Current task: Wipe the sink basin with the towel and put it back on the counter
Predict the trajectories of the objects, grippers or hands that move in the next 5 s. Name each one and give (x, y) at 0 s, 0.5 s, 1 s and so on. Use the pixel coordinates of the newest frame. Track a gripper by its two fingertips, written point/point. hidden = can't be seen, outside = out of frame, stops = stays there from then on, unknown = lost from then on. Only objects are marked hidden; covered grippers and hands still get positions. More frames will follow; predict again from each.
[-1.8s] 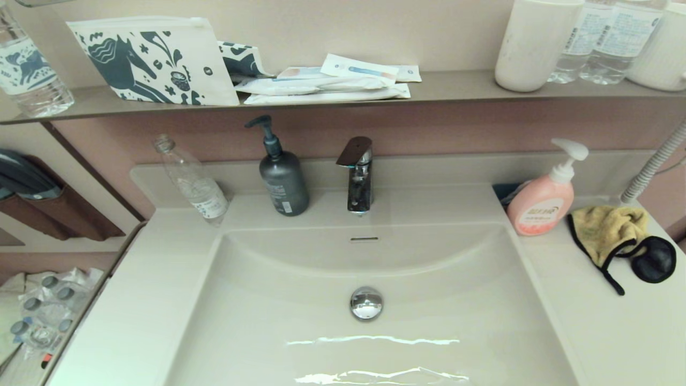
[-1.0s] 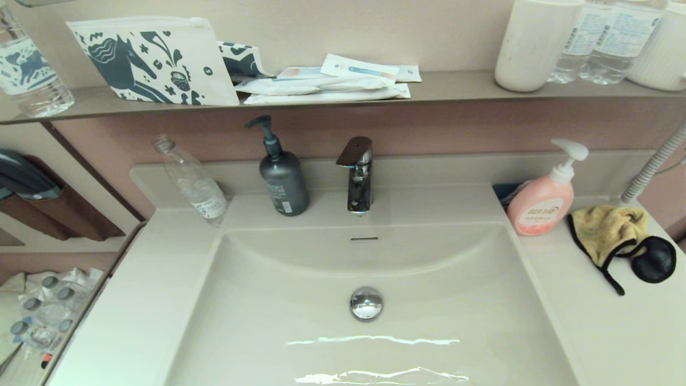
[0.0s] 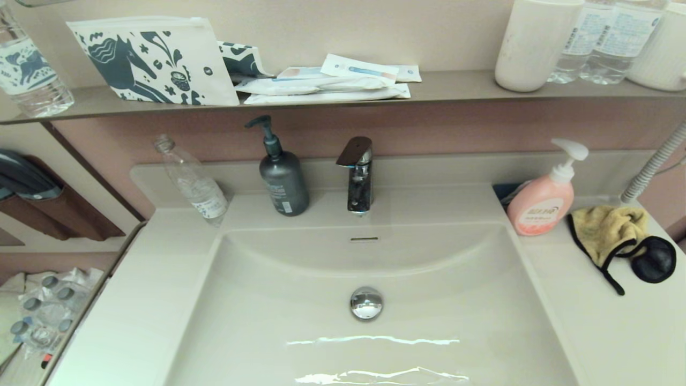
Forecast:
robot's left gripper: outside outside outside outside/(1, 385) (103, 289)/(104, 289) (199, 224)/(200, 224) (266, 224)/(267, 225) (304, 203)/(305, 203) (333, 200)/(333, 200) (352, 184)/(353, 185) (347, 162)/(348, 162)

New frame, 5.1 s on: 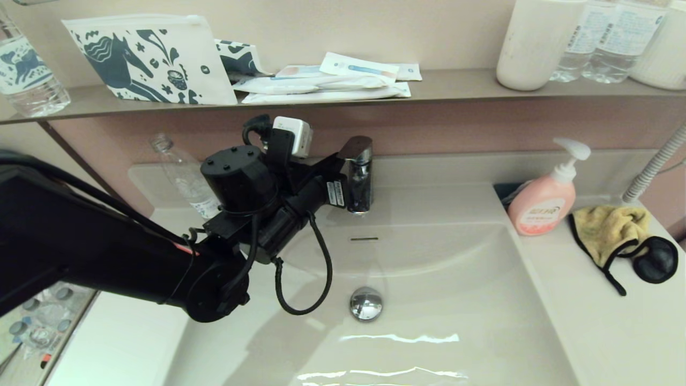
robot's left gripper: (344, 157)/(345, 157) (339, 150)/(340, 151) (341, 148)/(342, 148) (341, 139)/(342, 139) (355, 137)/(356, 137) (360, 161)/(361, 161) (351, 168)/(352, 169) (293, 225)/(294, 226) (130, 204)/(131, 204) outside outside

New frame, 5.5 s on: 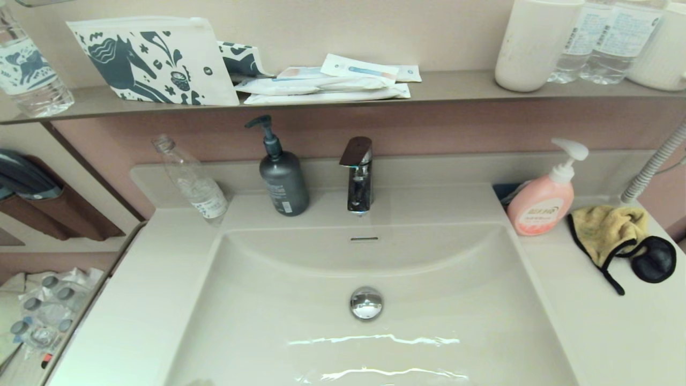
robot's right gripper: outside outside outside outside outside outside outside outside outside (640, 234)/(667, 238) (622, 226)/(667, 231)

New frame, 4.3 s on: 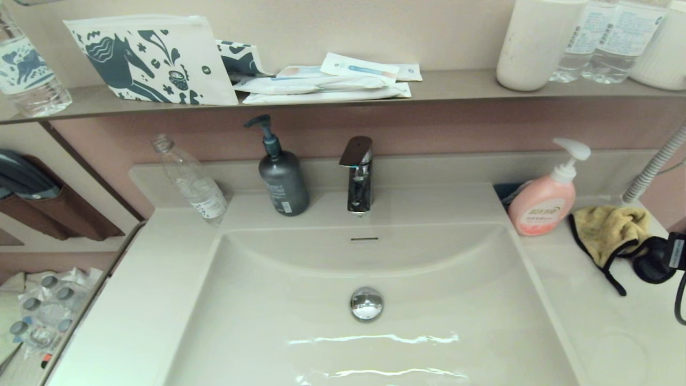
yellow towel with black trim: (620, 240) (620, 240) (620, 240) (620, 240) (620, 240) (620, 240) (620, 240) (639, 244) (659, 244) (660, 243) (623, 268)
robot's right gripper: (668, 236)/(673, 237) (626, 226)/(665, 232) (623, 225)/(674, 227) (612, 228)/(665, 230) (596, 225)/(648, 224) (583, 222)/(633, 221) (592, 220)/(621, 219) (627, 225)/(629, 225) (682, 219)/(684, 219) (680, 212)/(682, 212) (620, 233)/(622, 233)

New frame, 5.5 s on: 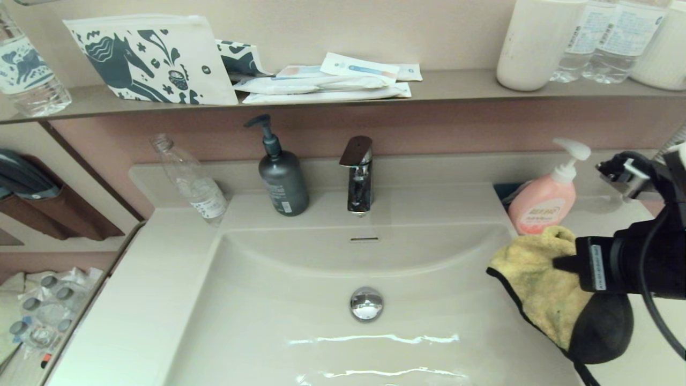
yellow towel with black trim: (561, 294) (490, 306) (458, 326) (451, 338) (434, 344) (402, 350) (370, 347) (336, 340) (325, 325) (327, 313) (345, 307)
robot's right gripper: (545, 257)/(547, 257) (475, 277)/(477, 277) (447, 303)/(448, 303) (437, 321)/(438, 321) (417, 335)/(418, 335) (383, 342)/(385, 342) (347, 333)/(348, 333) (313, 323)/(315, 323) (306, 306)/(308, 306) (320, 290)/(321, 290) (344, 284)/(346, 284)

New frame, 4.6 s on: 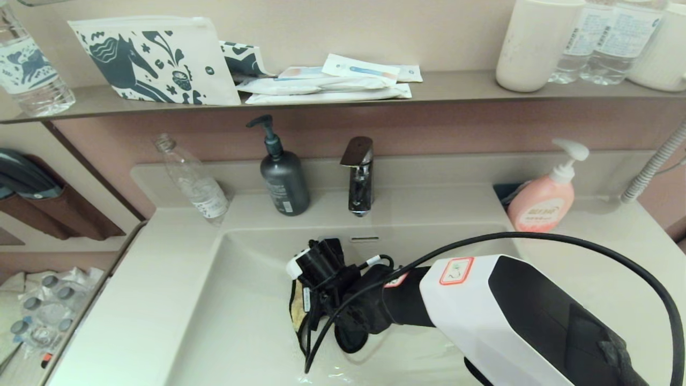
yellow towel with black trim: (327, 311) (350, 306) (372, 301) (395, 297) (410, 322) (371, 337) (329, 340) (330, 322) (340, 306) (349, 300) (373, 296)
robot's right gripper: (326, 290)/(327, 289) (350, 285)/(351, 285) (380, 290)/(381, 290) (408, 308)/(409, 308) (424, 336)/(425, 335) (376, 356)/(378, 355) (334, 325)/(335, 325) (347, 300)/(349, 299) (363, 288)/(364, 288) (378, 288)/(379, 288) (401, 299)/(402, 299)

